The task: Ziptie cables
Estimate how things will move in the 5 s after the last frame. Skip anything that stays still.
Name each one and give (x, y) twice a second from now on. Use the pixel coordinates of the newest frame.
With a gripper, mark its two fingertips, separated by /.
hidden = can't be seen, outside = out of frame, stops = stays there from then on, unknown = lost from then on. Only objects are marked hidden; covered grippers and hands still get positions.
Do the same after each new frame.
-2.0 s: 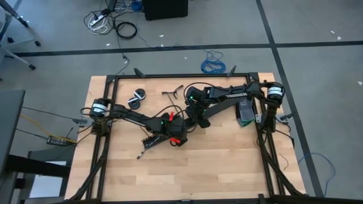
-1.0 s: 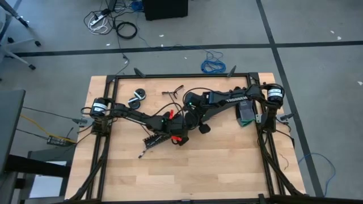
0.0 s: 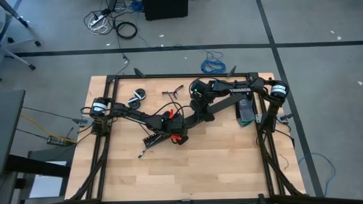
black zip tie: (141, 125) (141, 127) (140, 127) (139, 129) (138, 131) (138, 134) (136, 138) (136, 140) stops
black zip tie: (175, 105) (174, 107) (174, 106) (172, 106) (171, 107) (169, 108) (167, 110) stops
robot's left gripper: (178, 124)/(182, 130) (177, 124)/(182, 130) (178, 125)/(182, 132) (175, 124)/(181, 134) (171, 128)/(179, 138) (170, 129)/(177, 137) (173, 130)/(179, 137) (175, 130)/(180, 137) (170, 133)/(176, 140) (166, 137)/(172, 144) (167, 138)/(171, 142)
robot's right gripper: (193, 117)/(193, 117) (190, 122)/(190, 122) (191, 120)/(191, 120) (191, 121)/(191, 121) (190, 120)/(190, 120) (190, 120)/(190, 120) (185, 125)/(185, 125) (186, 120)/(186, 120) stops

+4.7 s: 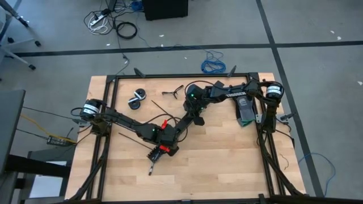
black zip tie: (136, 141) (136, 141) (137, 142) (139, 137) (141, 132) stops
black zip tie: (164, 111) (165, 111) (166, 111) (169, 110) (173, 108) stops
robot's left gripper: (166, 137)/(172, 144) (167, 138)/(171, 143) (169, 137)/(173, 141) (169, 132)/(177, 140) (173, 126)/(180, 135) (175, 127)/(181, 136) stops
robot's right gripper: (186, 120)/(186, 120) (185, 124)/(185, 124) (184, 127)/(184, 127) (184, 128)/(184, 128) (184, 129)/(184, 129) (185, 129)/(185, 129) (184, 130)/(184, 130) (182, 134)/(182, 134) (180, 129)/(180, 129) stops

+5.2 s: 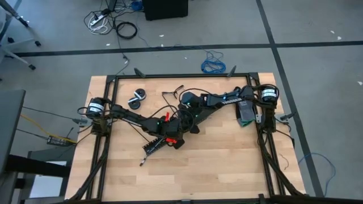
robot's right gripper: (178, 128)/(177, 128) (183, 126)/(183, 126) (180, 132)/(180, 132) (180, 127)/(180, 127) (180, 123)/(180, 123) (187, 120)/(187, 120) (188, 121)/(188, 121) (186, 122)/(186, 122) (183, 126)/(183, 126) stops

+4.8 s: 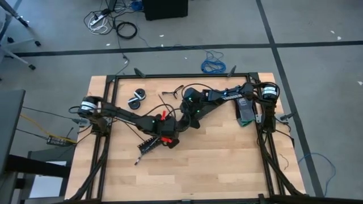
black zip tie: (133, 130) (134, 133) (134, 137) (134, 137) (134, 138) (134, 138) (134, 138) (134, 137) (137, 134) (137, 133) (138, 131)
robot's left gripper: (169, 127)/(174, 134) (163, 132)/(168, 140) (162, 138)/(167, 145) (163, 135)/(168, 141) (163, 134)/(169, 139) (163, 134)/(169, 139) (164, 132)/(170, 138) (165, 132)/(171, 137) stops
robot's right gripper: (182, 123)/(182, 123) (183, 123)/(183, 123) (183, 124)/(183, 124) (181, 122)/(181, 122) (180, 117)/(180, 117) (187, 114)/(187, 114) (185, 119)/(185, 119) (182, 124)/(182, 124) (180, 117)/(180, 117) (187, 114)/(187, 114) (189, 113)/(189, 113)

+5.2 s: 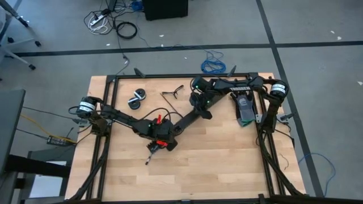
black zip tie: (138, 130) (141, 129) (141, 129) (141, 130) (138, 135) (137, 133) (136, 132) (136, 134) (138, 138) stops
robot's left gripper: (168, 131)/(173, 138) (168, 132)/(173, 139) (169, 132)/(173, 139) (169, 132)/(173, 139) (168, 133)/(173, 139) (167, 132)/(172, 138) (167, 133)/(172, 138) (167, 133)/(172, 138) (170, 132)/(177, 140) (171, 131)/(179, 140) (172, 127)/(180, 135)
robot's right gripper: (191, 115)/(191, 115) (196, 122)/(196, 122) (195, 121)/(195, 121) (195, 117)/(195, 117) (190, 120)/(190, 120) (190, 118)/(190, 118) (190, 117)/(190, 117) (188, 121)/(188, 121) stops

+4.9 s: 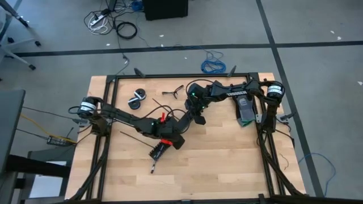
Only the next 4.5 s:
robot's right gripper: (188, 120)/(188, 120) (188, 120)/(188, 120) (187, 122)/(187, 122) (186, 123)/(186, 123) (184, 130)/(184, 130) (182, 122)/(182, 122) (187, 118)/(187, 118) (190, 110)/(190, 110) (185, 115)/(185, 115) (181, 108)/(181, 108)

